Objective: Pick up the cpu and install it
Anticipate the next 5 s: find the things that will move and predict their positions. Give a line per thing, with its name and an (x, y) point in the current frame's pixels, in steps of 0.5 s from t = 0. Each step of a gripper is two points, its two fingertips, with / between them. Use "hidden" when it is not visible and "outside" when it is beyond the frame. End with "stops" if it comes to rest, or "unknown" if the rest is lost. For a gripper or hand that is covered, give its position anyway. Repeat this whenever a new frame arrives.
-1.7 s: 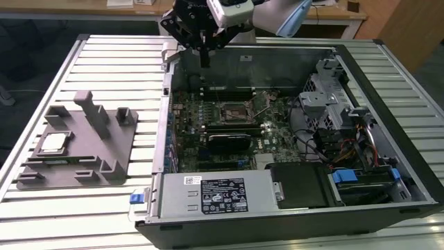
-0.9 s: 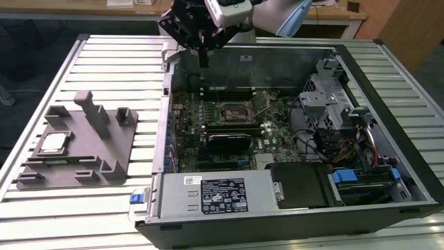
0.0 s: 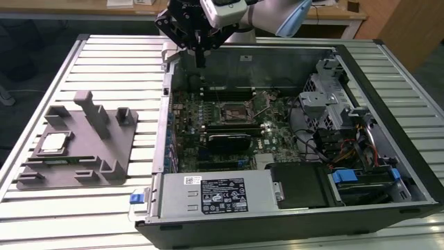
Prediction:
gripper: (200, 66)/(199, 66) (199, 66)/(198, 66) (198, 66)/(197, 66) (196, 66)/(196, 66) (194, 66)/(193, 66) (191, 66)/(191, 66) (188, 66)/(188, 66) (185, 66)/(185, 66) (182, 66)/(182, 66) (179, 66)/(179, 66) (175, 66)/(175, 66)

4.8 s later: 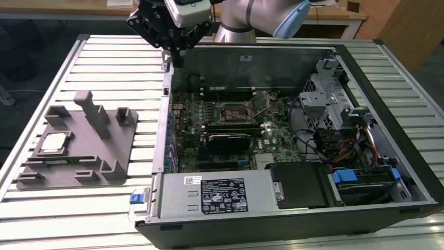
gripper: (177, 66)/(177, 66) (174, 66)/(173, 66) (171, 66)/(170, 66) (169, 66)/(168, 66) (166, 66)/(166, 66) (165, 66)/(164, 66) (163, 66)/(162, 66) (159, 66)/(159, 66) (155, 66)/(155, 66) (151, 66)/(150, 66) (145, 66)/(145, 66)

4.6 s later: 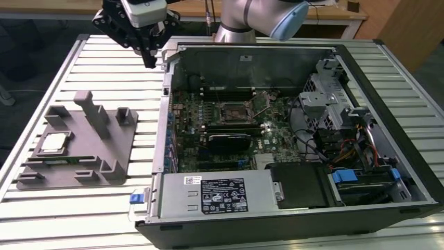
gripper: (150, 66)/(149, 66) (144, 66)/(144, 66) (140, 66)/(140, 66) (137, 66)/(137, 66) (135, 66)/(134, 66) (132, 66)/(132, 66) (129, 66)/(129, 66) (125, 66)/(125, 66) (122, 66)/(121, 66) (118, 66)/(117, 66) (114, 66)/(114, 66)

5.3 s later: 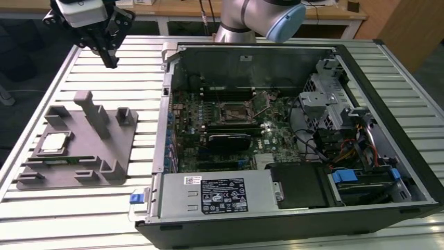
gripper: (112, 66)/(112, 66) (109, 66)/(108, 66) (104, 66)/(104, 66) (99, 67)/(98, 67) (94, 67)/(93, 67) (89, 68)/(88, 68) (84, 68)/(83, 68) (79, 69)/(79, 69) (76, 70)/(75, 70) (72, 72)/(71, 72) (67, 74)/(67, 74)

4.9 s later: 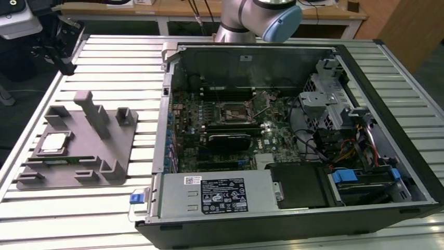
gripper: (68, 73)/(68, 73) (64, 74)/(63, 74) (59, 75)/(59, 75) (55, 76)/(54, 76) (52, 78)/(52, 78) (49, 81)/(49, 81) (46, 84)/(45, 84) (44, 87)/(43, 87) (43, 90)/(43, 90) (43, 93)/(43, 93) (44, 97)/(43, 97)

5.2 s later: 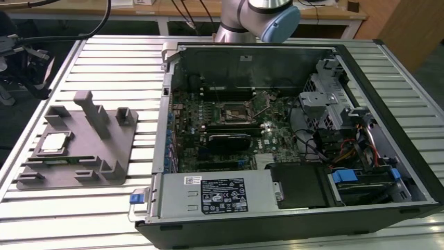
gripper: (44, 98)/(43, 98) (44, 99)/(44, 99) (44, 99)/(44, 99) (44, 100)/(44, 100) (44, 100)/(43, 100) (43, 101)/(43, 101) (43, 102)/(43, 102) (43, 103)/(42, 103) (43, 104)/(43, 104) stops

